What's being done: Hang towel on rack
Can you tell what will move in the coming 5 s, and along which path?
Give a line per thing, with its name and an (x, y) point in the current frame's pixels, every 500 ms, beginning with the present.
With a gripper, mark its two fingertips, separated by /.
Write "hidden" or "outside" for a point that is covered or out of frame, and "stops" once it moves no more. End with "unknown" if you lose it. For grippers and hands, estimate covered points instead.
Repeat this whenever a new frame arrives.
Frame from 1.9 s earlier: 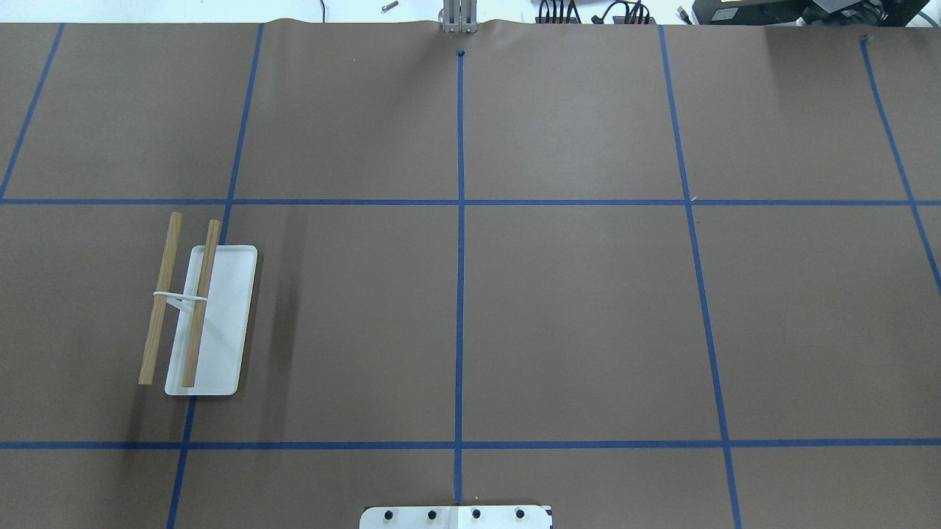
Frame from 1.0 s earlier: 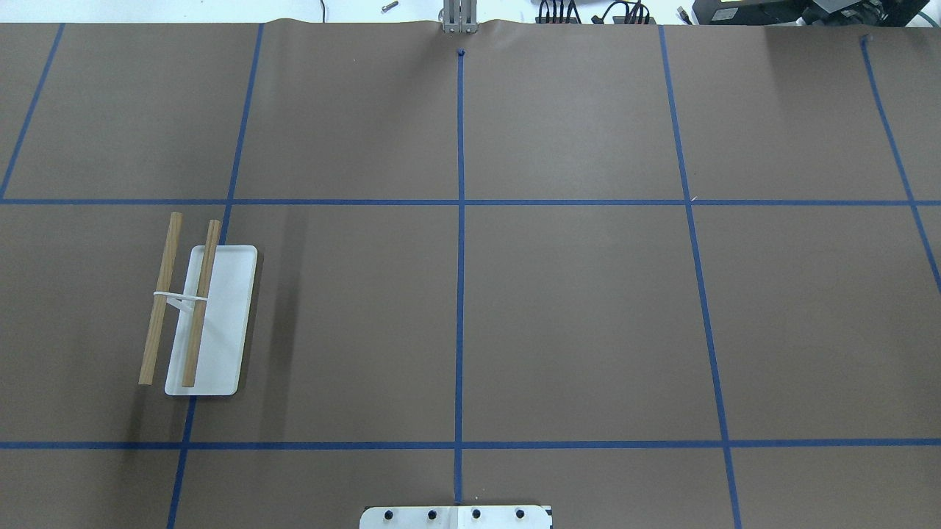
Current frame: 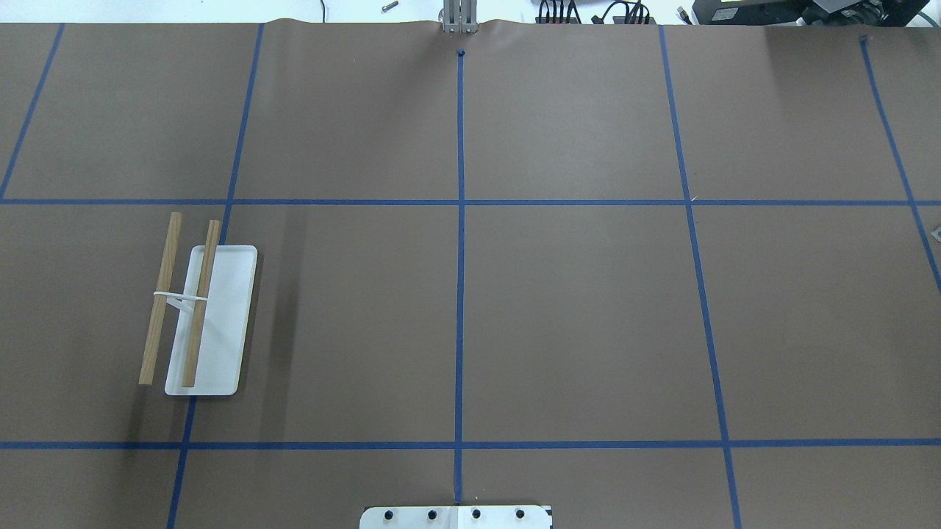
blue towel: (938, 234) (921, 185) (893, 129) (780, 132) (668, 135) (573, 154) (491, 184) (414, 212) (399, 218) stops
robot's left gripper: outside outside outside outside outside/(35, 71) (150, 96)/(193, 53) (254, 128)/(298, 82) (304, 160)/(348, 114) (343, 194)/(388, 150) (361, 203)/(399, 167) (371, 205)/(400, 179)
robot's right gripper: outside outside outside (806, 95)/(807, 95) (668, 104)/(669, 103) (571, 132)/(572, 131) (491, 166)/(492, 166) (433, 198)/(434, 197) (409, 206)/(410, 205) stops

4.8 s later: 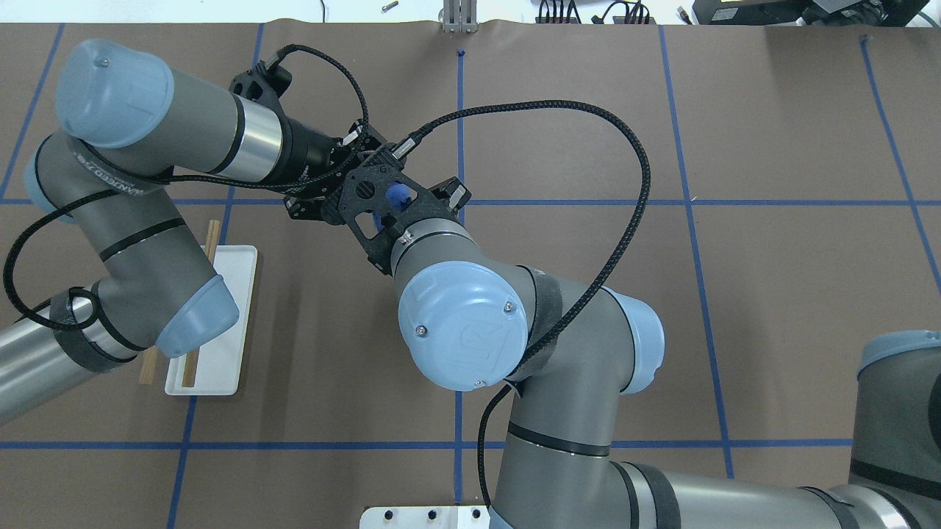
blue towel: (393, 222) (397, 226) (398, 228) (396, 234) (378, 253) (315, 259) (254, 264) (214, 265) (192, 271) (191, 276) (197, 278)
robot's left gripper: (370, 204)/(399, 177) (377, 206)/(400, 185) (391, 198)/(391, 197) (389, 197)/(390, 196) (369, 199)/(369, 198) (314, 212)/(315, 211) (232, 218)/(233, 217) (149, 228)/(150, 228) (109, 241)/(112, 241) (79, 236)/(107, 236) outside/(31, 218)
robot's right gripper: (408, 207)/(408, 206) (407, 207)/(408, 206) (406, 207)/(407, 206) (382, 226)/(410, 207) (409, 203)/(470, 169) (535, 130)/(593, 107) (638, 99)/(688, 72) (725, 87)/(768, 55) (784, 84)/(824, 51) (853, 86)/(893, 58) (924, 137)/outside

